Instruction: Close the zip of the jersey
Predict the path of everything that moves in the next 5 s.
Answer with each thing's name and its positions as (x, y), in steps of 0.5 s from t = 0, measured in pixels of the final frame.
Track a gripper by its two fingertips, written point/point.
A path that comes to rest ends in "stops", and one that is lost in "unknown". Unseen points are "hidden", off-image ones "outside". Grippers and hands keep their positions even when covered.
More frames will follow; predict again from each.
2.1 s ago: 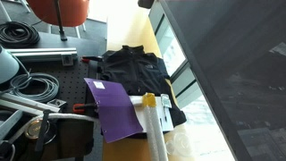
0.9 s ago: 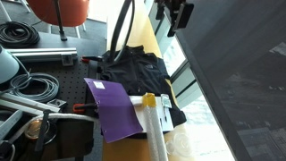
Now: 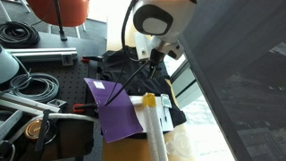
gripper: (149, 78)/(145, 65) (143, 85)/(138, 73) (145, 84)/(139, 73) (147, 88)/(141, 77) (145, 91)/(140, 80) (145, 91)/(140, 80) (145, 90)/(139, 79) (145, 91)/(139, 80) (143, 91)/(139, 82) (142, 89)/(140, 86) (142, 88)/(142, 87)

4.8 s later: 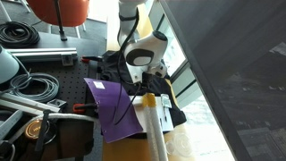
zipper pull: (139, 90) (140, 87) (139, 78) (138, 66) (137, 58) (136, 56) (135, 53) (134, 50) (133, 47) (132, 43) (131, 41)
gripper: (142, 89)/(141, 88) (143, 85)/(142, 84) (140, 79)/(140, 78) (138, 65)/(138, 65) (137, 60)/(136, 60) (134, 59)/(134, 58) (133, 56)/(132, 55) (130, 51)/(129, 51) (129, 47)/(128, 46) (128, 43)/(127, 42) (128, 41)/(128, 40)

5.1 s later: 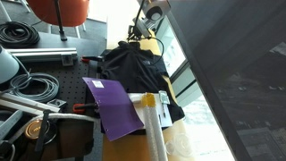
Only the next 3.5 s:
zipper pull: (131, 41) (132, 42) (131, 47) stops
gripper: (128, 41)/(128, 40) (129, 41)/(129, 40) (127, 45)/(126, 44) (130, 51)/(126, 47) (140, 56)/(131, 46) (153, 61)/(141, 49) (167, 51)/(153, 37) (155, 37)/(143, 19)

